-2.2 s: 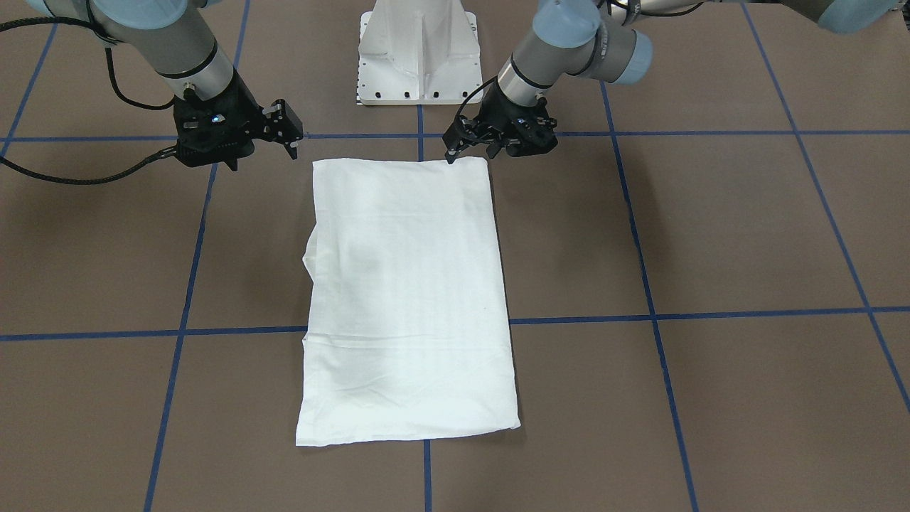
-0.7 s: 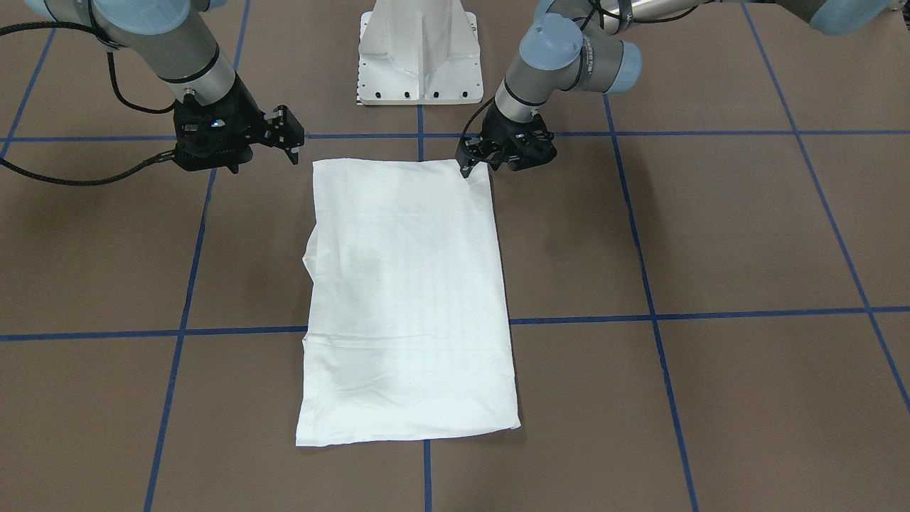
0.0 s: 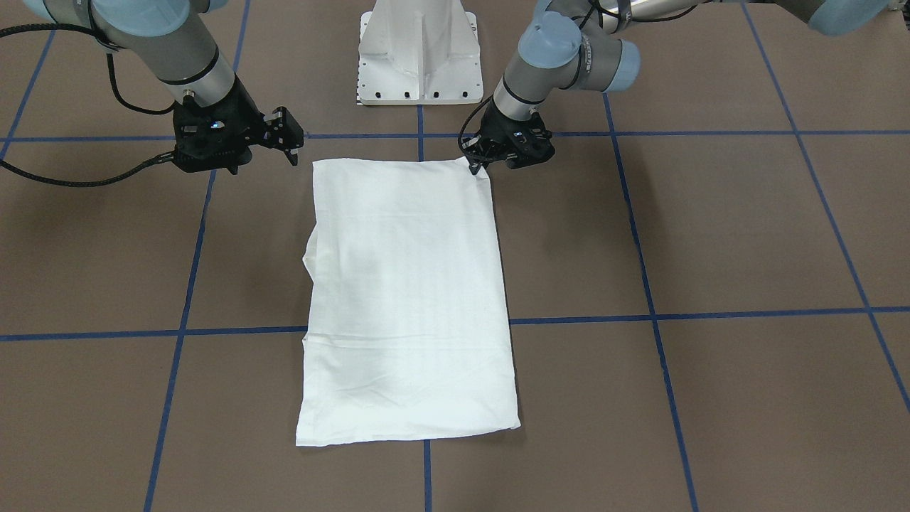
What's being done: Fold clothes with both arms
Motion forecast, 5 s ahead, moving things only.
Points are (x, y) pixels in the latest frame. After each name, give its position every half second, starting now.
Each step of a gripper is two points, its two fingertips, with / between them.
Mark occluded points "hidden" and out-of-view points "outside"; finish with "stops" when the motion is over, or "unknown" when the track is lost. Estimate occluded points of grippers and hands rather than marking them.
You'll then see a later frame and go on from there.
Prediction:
robot's right gripper: (293, 162)/(239, 170) (295, 162)/(241, 168) (331, 153)/(282, 149) (346, 160)/(304, 146) (349, 176)/(309, 160) (354, 180)/(314, 163) (357, 180)/(317, 163) (356, 176)/(317, 159) (356, 175)/(317, 159) (356, 174)/(321, 160) (350, 173)/(331, 165)

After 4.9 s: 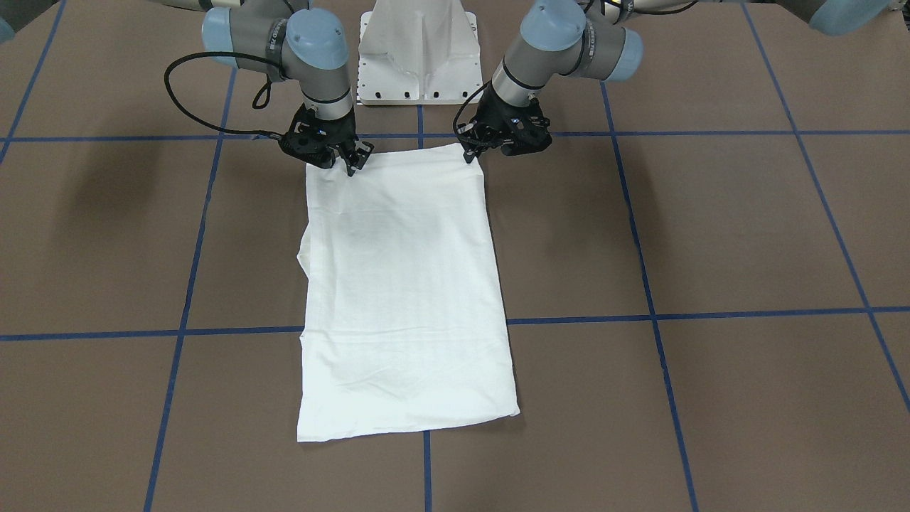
white cloth: (404, 294) (404, 294) (405, 293) (407, 284) (416, 255) (424, 226) (432, 208) (437, 229) (442, 249) stops
robot's left gripper: (469, 159)/(467, 159) (468, 159)/(466, 159) (465, 156)/(463, 157) (462, 140)/(461, 140) (471, 76)/(469, 76) (471, 50)/(469, 50) (488, 99)/(487, 100) (509, 177)/(507, 177) (519, 206)/(517, 207) (526, 227)/(525, 227) (530, 232)/(528, 233)
robot's right gripper: (351, 173)/(329, 164) (347, 173)/(338, 169) (348, 173)/(346, 172) (352, 157)/(351, 156) (347, 103)/(345, 103) (359, 86)/(357, 86) (364, 144)/(362, 143) (384, 221)/(382, 220) (388, 261)/(386, 260) (387, 264)/(385, 263) (383, 267)/(381, 267)

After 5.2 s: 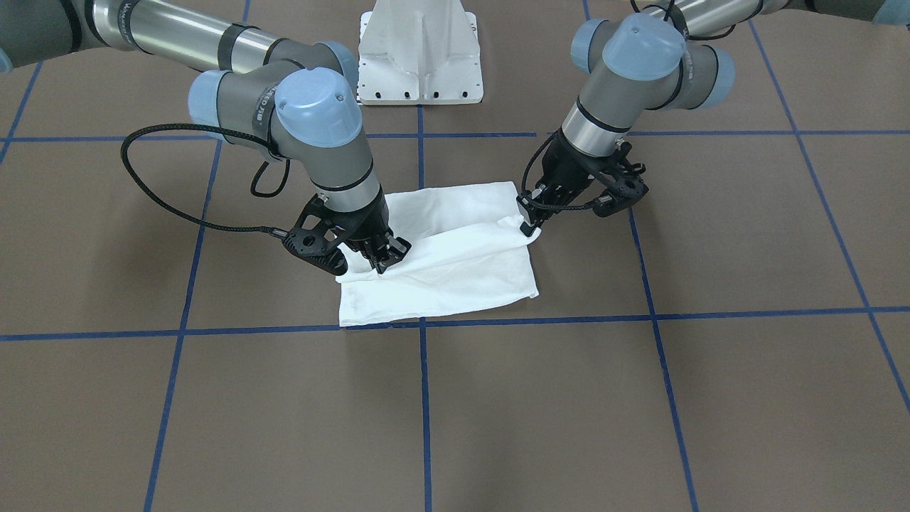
robot's left gripper: (528, 231)/(526, 232) (533, 230)/(522, 235) (564, 231)/(530, 246) (621, 243)/(581, 255) (800, 246)/(747, 247) outside/(899, 223) outside outside outside outside outside
robot's right gripper: (382, 268)/(380, 267) (392, 274)/(367, 262) (390, 279)/(345, 257) (319, 308)/(268, 290) (128, 337)/(63, 333) outside outside outside outside stops

